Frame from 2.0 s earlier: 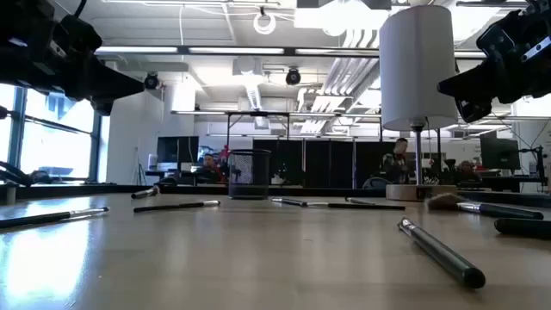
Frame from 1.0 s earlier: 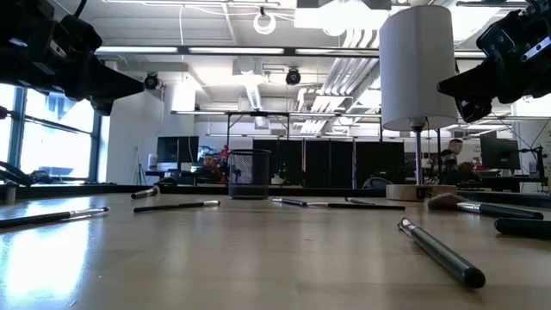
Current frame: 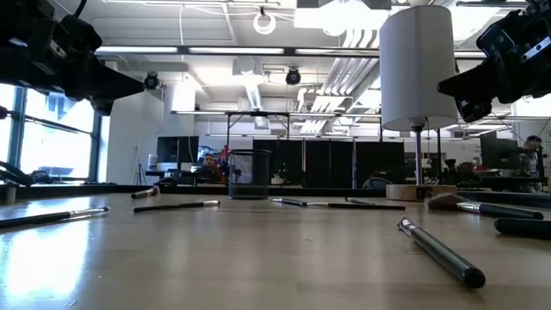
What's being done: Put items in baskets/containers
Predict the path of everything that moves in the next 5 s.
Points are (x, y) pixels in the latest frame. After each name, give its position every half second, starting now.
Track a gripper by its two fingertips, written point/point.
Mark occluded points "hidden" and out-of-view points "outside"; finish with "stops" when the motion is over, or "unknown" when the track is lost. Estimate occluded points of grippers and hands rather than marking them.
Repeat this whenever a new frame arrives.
robot's left gripper: (141, 90)/(141, 90) (141, 90)/(141, 89) (138, 83)/(137, 83) (155, 49)/(155, 49) (186, 37)/(186, 37) (197, 59)/(198, 59) (181, 113)/(189, 110) (146, 154)/(159, 151) (149, 168)/(162, 167) (142, 182)/(157, 181) (142, 195)/(157, 194)

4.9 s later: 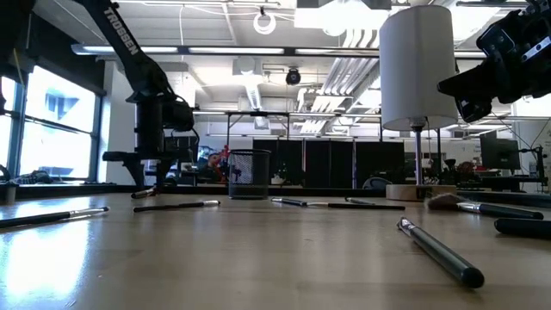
medium fluffy makeup brush: (146, 193) (144, 193) (178, 160) (231, 95) (260, 92) (253, 120) (248, 141) (246, 157) (244, 167) stops
robot's left gripper: (142, 194)/(157, 193) (148, 195)/(150, 195) (190, 151)/(190, 151) (240, 74)/(240, 74) (263, 68)/(263, 68) (253, 100)/(253, 100) (252, 111)/(255, 110) (250, 95)/(256, 94) (257, 68)/(264, 67) (257, 56)/(263, 49) (217, 69)/(217, 69)

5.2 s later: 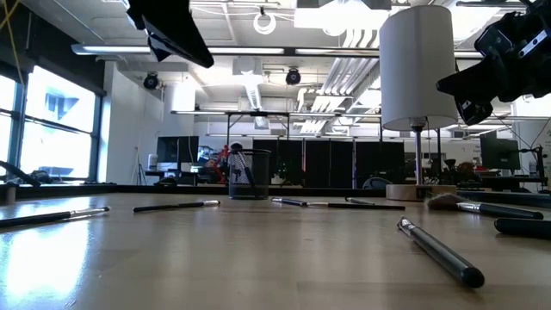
large powder brush: (481, 208) (481, 208) (481, 208) (481, 208) (481, 208) (481, 208) (480, 208) (479, 206) (438, 180) (265, 106) (258, 126)
robot's left gripper: (211, 65)/(211, 65) (165, 99)/(164, 99) (139, 78)/(139, 78) (127, 73)/(127, 73) (124, 71)/(124, 71) (124, 71)/(124, 71) (124, 71)/(124, 71) (121, 70)/(121, 70) (123, 74)/(123, 74) (139, 77)/(139, 77) (140, 77)/(140, 77)
robot's right gripper: (440, 84)/(440, 85) (416, 68)/(416, 68) (405, 102)/(405, 102) (444, 157)/(459, 156) (456, 213)/(484, 211) (456, 216)/(482, 215) (452, 215)/(474, 213) (447, 214)/(450, 214) (394, 175)/(396, 175) (261, 80)/(262, 81) (247, 97)/(248, 97)

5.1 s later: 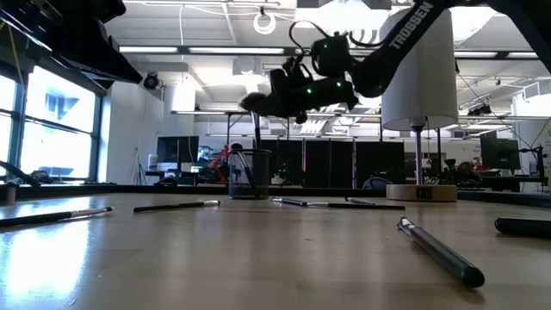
large powder brush: (257, 130) (254, 157) (248, 159) stops
long thin black makeup brush: (52, 217) (52, 217) (52, 217) (53, 217) (53, 217) (53, 217) (53, 217) (53, 217) (53, 217) (71, 181) (95, 136)
robot's left gripper: (140, 78)/(140, 78) (140, 93)/(140, 93) (134, 89)/(134, 89) (134, 99)/(134, 99) (147, 109)/(147, 109) (123, 146)/(123, 146) (97, 189)/(97, 189) (106, 192)/(121, 190) (95, 218)/(110, 217) (99, 222)/(101, 222) (156, 159)/(156, 159)
robot's right gripper: (252, 107)/(252, 107) (256, 124)/(262, 128) (287, 102)/(290, 104) (360, 142)/(361, 142) (441, 160)/(441, 160) (463, 157)/(463, 157) (466, 157)/(466, 157) (458, 153)/(458, 153) (457, 153)/(457, 153) (457, 153)/(457, 153) (461, 149)/(461, 149)

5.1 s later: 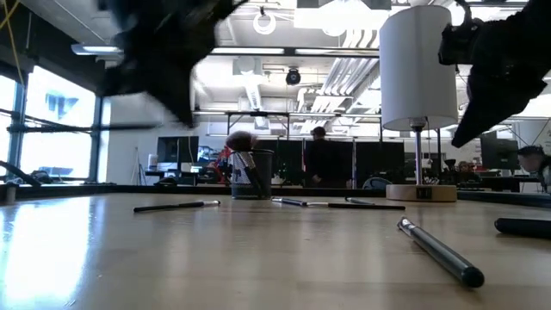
long thin black makeup brush: (100, 127) (293, 80) (269, 83) (253, 128) (248, 158) (247, 164) stops
robot's left gripper: (195, 127)/(195, 127) (322, 39)/(322, 39) (267, 46)/(267, 46) (253, 97)/(253, 97) (253, 107)/(254, 104) (260, 72)/(264, 66) (240, 87)/(245, 79) (197, 83)/(197, 83) (148, 49)/(148, 49) (127, 47)/(127, 47) (125, 49)/(125, 49)
robot's right gripper: (454, 145)/(454, 145) (437, 134)/(437, 134) (407, 134)/(407, 134) (387, 131)/(387, 131) (383, 132)/(383, 132) (385, 136)/(385, 136) (386, 138)/(386, 138) (349, 109)/(349, 109) (339, 143)/(339, 143) (342, 183)/(349, 183) (348, 205)/(351, 205)

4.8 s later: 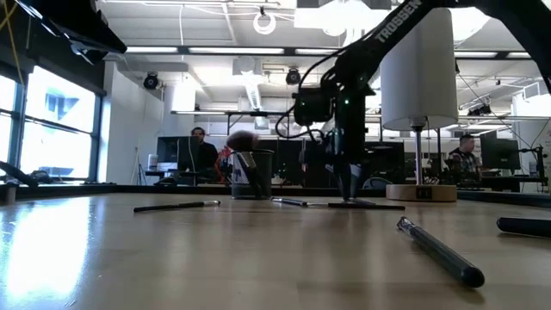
small thin black makeup brush: (361, 202) (360, 187) (306, 123) (257, 113) (254, 142) (256, 164) stops
robot's left gripper: (125, 49)/(125, 49) (128, 50)/(128, 50) (133, 52)/(133, 52) (132, 52)/(132, 52) (136, 53)/(136, 53) (138, 54)/(137, 52) (141, 62)/(141, 60) (156, 64)/(156, 62) (177, 70)/(180, 64) (212, 95)/(221, 91) (205, 165)/(219, 163)
robot's right gripper: (348, 200)/(353, 199) (346, 198)/(346, 198) (284, 91)/(284, 91) (251, 87)/(251, 87) (246, 115)/(247, 115) (250, 110)/(257, 112) (266, 131)/(273, 132) (280, 120)/(287, 123) (354, 126)/(362, 129) (401, 122)/(406, 128) (409, 124)/(411, 127)

